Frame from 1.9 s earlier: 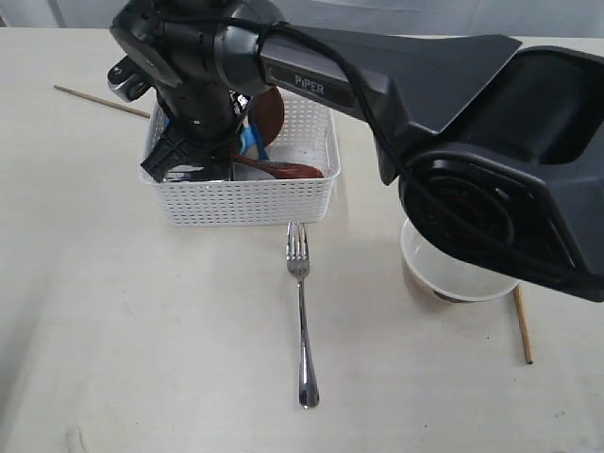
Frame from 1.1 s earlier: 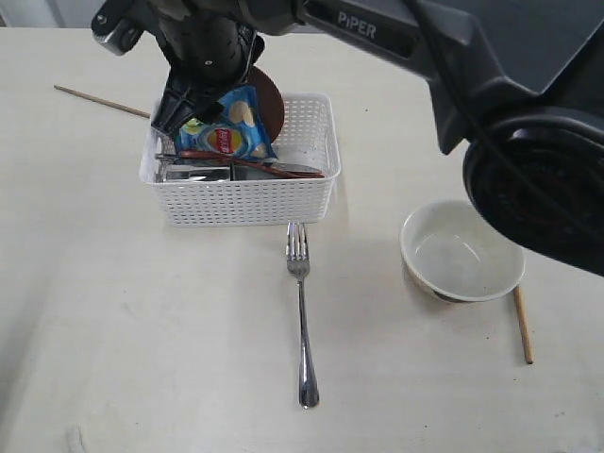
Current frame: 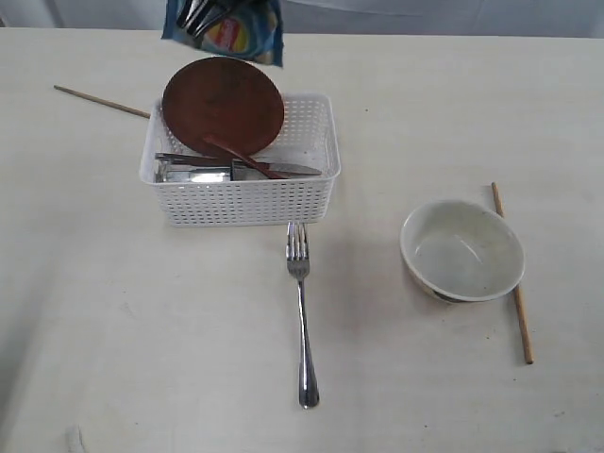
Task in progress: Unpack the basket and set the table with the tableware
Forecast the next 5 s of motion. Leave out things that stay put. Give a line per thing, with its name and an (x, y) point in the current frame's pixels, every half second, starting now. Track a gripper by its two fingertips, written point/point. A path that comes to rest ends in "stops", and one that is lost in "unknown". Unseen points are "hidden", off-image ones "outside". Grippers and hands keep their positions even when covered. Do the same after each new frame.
blue chip bag: (225, 25) (502, 36) (558, 165) (573, 168) stops
brown round plate: (223, 108) (223, 108) (223, 108) (223, 108) (222, 108) (221, 109) (220, 109) (219, 109) (217, 108) (250, 25) (391, 1)
white plastic basket: (242, 160) (242, 160) (242, 160) (242, 160) (242, 160) (242, 160) (241, 159) (241, 159) (230, 156) stops
shiny metal cup: (195, 176) (195, 176) (195, 176) (195, 176) (195, 176) (195, 176) (195, 176) (195, 176) (188, 167) stops
robot's right gripper: (256, 7)/(257, 6) (531, 25)/(533, 24) (586, 147)/outside (393, 50)/(441, 48) (202, 129)/(232, 105) (185, 166)/(211, 142) (188, 89)/(216, 60) (232, 93)/(252, 62) (233, 87)/(240, 76) outside outside

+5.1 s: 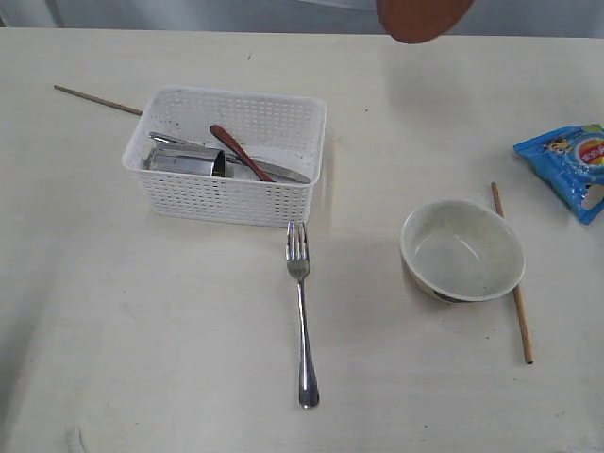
blue chip bag: (576, 168) (576, 168) (576, 168) (576, 168) (578, 168) (583, 168) (550, 113) (427, 144) stops
brown round plate: (425, 0) (427, 53) (429, 107) (430, 153) (429, 166) stops
robot's right gripper: outside (461, 109)/(469, 115) (465, 131)/(487, 142) (573, 109)/outside (582, 166)/outside outside (561, 106)/(561, 106) (427, 128)/(457, 127) (244, 76)/(275, 68) (216, 147)/(245, 136) (215, 161)/(244, 152)

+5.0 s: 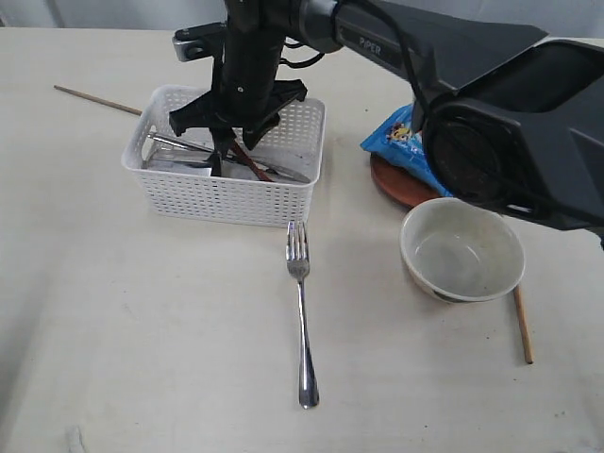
dark red wooden spoon: (251, 163) (252, 165) (276, 144) (319, 98) (387, 140) (429, 208) (433, 224) (429, 230) stops
robot's right gripper: (215, 161)/(244, 152) (224, 159)/(234, 155) (224, 134)/(234, 130) (243, 40)/(254, 34) (374, 107)/(385, 102) (392, 186)/(400, 177) (395, 209)/(413, 190) (435, 164)/(480, 147) (533, 319)/(587, 324) (522, 342)/(574, 348) (518, 352)/(544, 355)

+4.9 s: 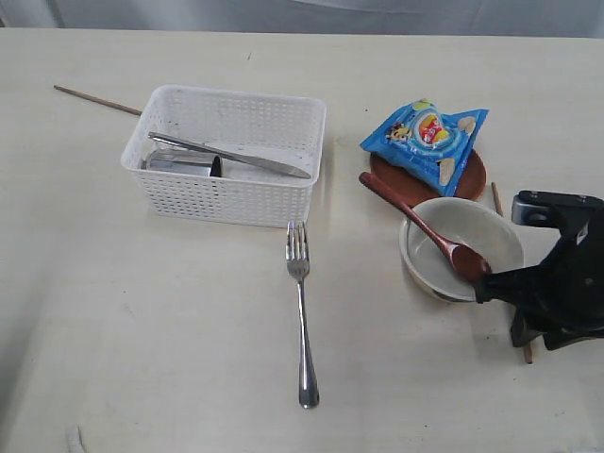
light wooden chopstick: (512, 274) (515, 274) (523, 265) (519, 233) (449, 244) (447, 244) (435, 245) stops
robot's right gripper: (515, 348)/(550, 352) (530, 358)/(537, 358) (542, 352)/(549, 353) (533, 315)/(539, 315) (467, 334)/(473, 334) (463, 328)/(469, 328) (446, 326)/(496, 328) (446, 175)/(492, 175) outside stops

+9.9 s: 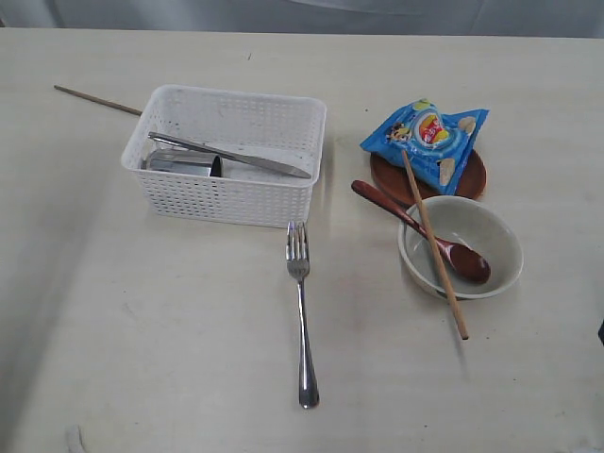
darker wooden chopstick: (115, 105) (115, 105) (115, 105) (115, 105) (127, 113) (98, 128) (65, 96) (151, 86) (435, 193) hidden hidden
robot's left gripper: outside outside/(41, 9) (57, 102)/(101, 95) (119, 114)/(151, 91) (124, 116)/(129, 113) (70, 126)/(73, 126) (37, 89)/(40, 88) (107, 1)/(109, 1) (250, 35)/(250, 35) (219, 5)/(219, 5) outside

